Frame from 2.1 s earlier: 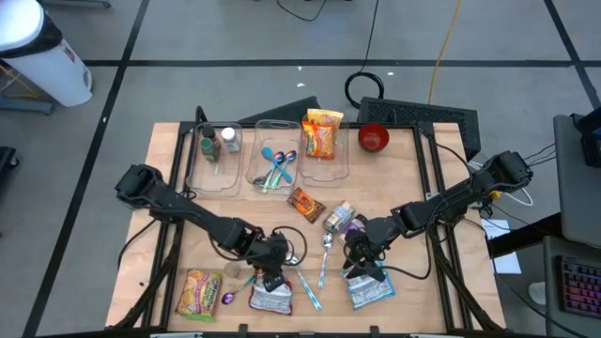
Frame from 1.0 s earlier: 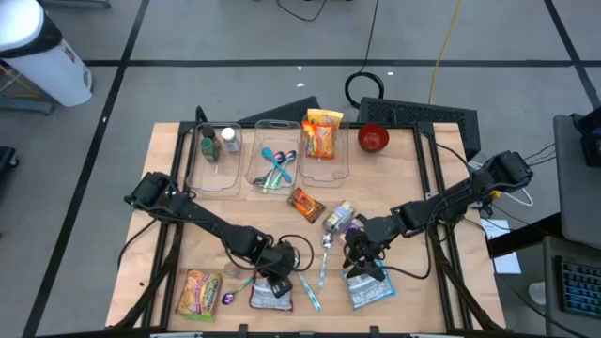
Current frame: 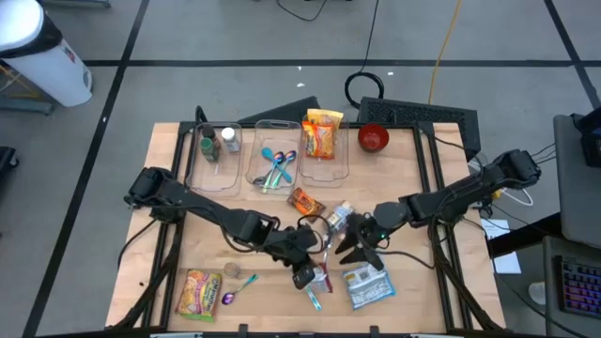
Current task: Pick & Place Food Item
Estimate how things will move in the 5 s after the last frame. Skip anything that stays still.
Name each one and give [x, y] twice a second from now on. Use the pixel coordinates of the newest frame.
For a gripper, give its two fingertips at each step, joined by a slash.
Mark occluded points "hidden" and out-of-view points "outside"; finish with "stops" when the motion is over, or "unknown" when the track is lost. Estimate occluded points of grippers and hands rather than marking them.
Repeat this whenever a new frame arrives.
red ramen packet: [312, 276] [326, 263] [334, 247] [338, 240] [341, 239] [344, 238] [351, 233] [357, 227] [348, 217] [341, 210] [333, 216]
robot's left gripper: [315, 266]/[316, 266] [326, 249]/[326, 249] [330, 233]/[330, 233] [329, 230]/[329, 230] [329, 229]/[330, 230] [338, 225]/[341, 232] [353, 216]/[352, 223] [346, 222]/[345, 225] [337, 225]/[335, 227] [337, 214]/[333, 216] [339, 190]/[337, 195]
robot's right gripper: [340, 264]/[336, 255] [339, 251]/[337, 241] [337, 244]/[336, 235] [336, 240]/[335, 234] [337, 239]/[337, 239] [351, 237]/[351, 237] [368, 251]/[368, 251] [364, 224]/[364, 224] [339, 212]/[339, 212] [336, 204]/[336, 204] [337, 203]/[337, 203]

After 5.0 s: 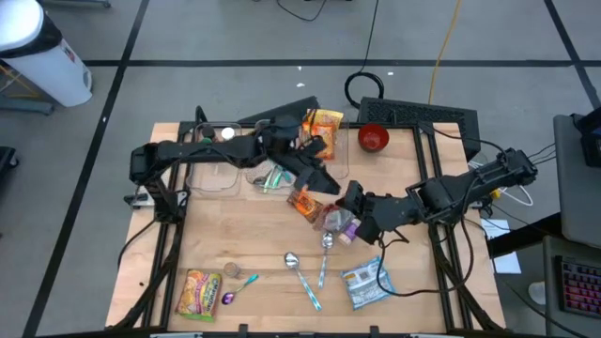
red ramen packet: [333, 216] [334, 217] [329, 212] [328, 211] [328, 209] [328, 209] [328, 208] [329, 207] [331, 199] [316, 185] [301, 171]
robot's left gripper: [339, 190]/[337, 195] [322, 185]/[323, 196] [318, 183]/[320, 196] [321, 191]/[323, 205] [327, 194]/[330, 208] [326, 196]/[329, 210] [327, 202]/[328, 205] [327, 201]/[327, 201] [326, 190]/[326, 190] [310, 169]/[310, 169] [296, 152]/[296, 152]
robot's right gripper: [337, 203]/[337, 203] [336, 204]/[336, 204] [334, 200]/[334, 200] [334, 199]/[334, 199] [332, 197]/[332, 197] [331, 197]/[331, 197] [330, 197]/[330, 197] [332, 198]/[332, 197] [349, 182]/[349, 179] [351, 167]/[352, 163] [332, 160]/[330, 165]

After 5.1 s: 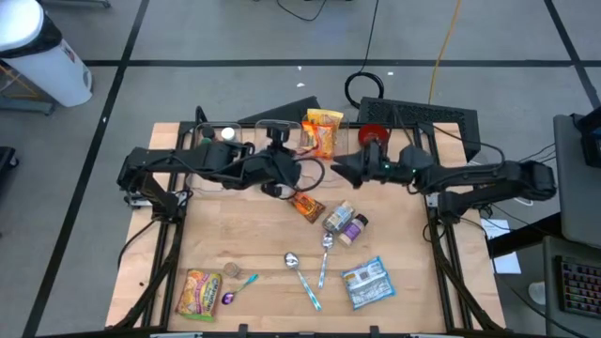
red ramen packet: [298, 168] [307, 170] [316, 177] [320, 178] [321, 176] [321, 174] [321, 169] [320, 177] [328, 177] stops
robot's left gripper: [296, 151]/[296, 151] [303, 158]/[303, 158] [319, 165]/[319, 165] [322, 176]/[322, 176] [321, 176]/[321, 176] [325, 180]/[324, 181] [315, 156]/[316, 168] [304, 151]/[306, 167] [315, 160]/[312, 173] [331, 155]/[328, 166] [337, 163]/[334, 174]
robot's right gripper: [334, 158]/[330, 166] [329, 155]/[324, 166] [326, 163]/[321, 175] [326, 165]/[321, 177] [324, 172]/[323, 176] [325, 175]/[324, 175] [326, 165]/[326, 165] [321, 174]/[321, 174] [335, 171]/[335, 171] [335, 177]/[335, 177] [333, 175]/[333, 175]

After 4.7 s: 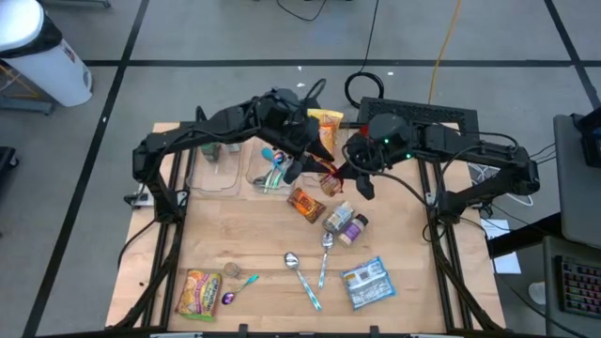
red ramen packet: [330, 178] [330, 180] [330, 181] [330, 169] [329, 140] [327, 129] [326, 134] [325, 140] [323, 143] [322, 147] [320, 150]
robot's left gripper: [334, 161]/[330, 172] [336, 161]/[333, 172] [333, 165]/[333, 166] [333, 161]/[332, 162] [324, 116]/[325, 116] [334, 119]/[334, 119] [335, 127]/[335, 127] [325, 126]/[325, 126] [321, 132]/[321, 132] [318, 136]/[318, 136] [316, 138]/[316, 138]
robot's right gripper: [333, 176]/[333, 176] [333, 175]/[333, 175] [333, 174]/[333, 174] [336, 170]/[337, 164] [350, 147]/[353, 138] [349, 149]/[352, 141] [373, 149]/[377, 142] stops

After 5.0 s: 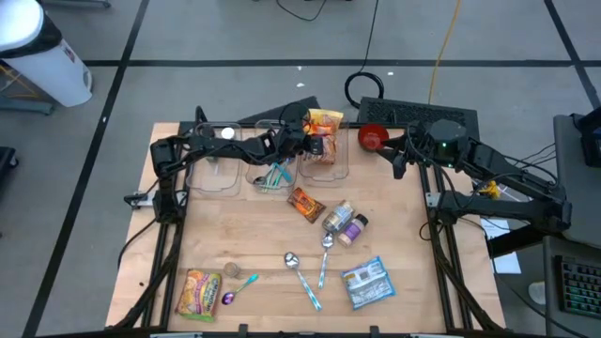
robot's left gripper: [316, 138]/[316, 138] [315, 138]/[317, 138] [314, 129]/[316, 129] [303, 99]/[305, 100] [264, 134]/[264, 136] [264, 168]/[263, 170] [276, 170]/[274, 173] [294, 161]/[285, 171] [313, 183]/[302, 197] [297, 214]/[296, 227] [296, 203]/[298, 216]
robot's right gripper: [375, 149]/[380, 143] [375, 149]/[380, 143] [375, 149]/[380, 143] [374, 147]/[379, 140] [366, 148]/[371, 142] [335, 168]/[336, 163] [329, 182]/[329, 175] [328, 186]/[328, 175] [332, 193]/[332, 182] [342, 214]/[340, 202] [340, 227]/[337, 216]

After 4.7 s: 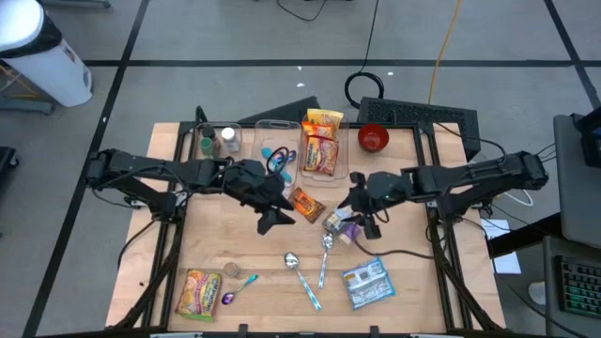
blue-labeled spice jar: [338, 217] [338, 217] [338, 217] [338, 217] [338, 217] [338, 217] [335, 204] [332, 189] [330, 175] [322, 168] [317, 165]
robot's left gripper: [294, 210]/[295, 223] [298, 199]/[299, 211] [296, 201]/[298, 212] [296, 201]/[297, 213] [294, 202]/[296, 214] [294, 202]/[295, 214] [294, 195]/[296, 206] [299, 174]/[300, 186] [300, 163]/[302, 176] [301, 154]/[304, 166] [303, 146]/[305, 164]
robot's right gripper: [341, 221]/[338, 209] [345, 231]/[342, 219] [343, 219]/[337, 201] [348, 222]/[338, 204] [347, 224]/[335, 207] [345, 222]/[336, 208] [341, 212]/[336, 195] [336, 189]/[338, 171] [329, 186]/[332, 169] [321, 178]/[323, 164] [318, 171]/[319, 159]

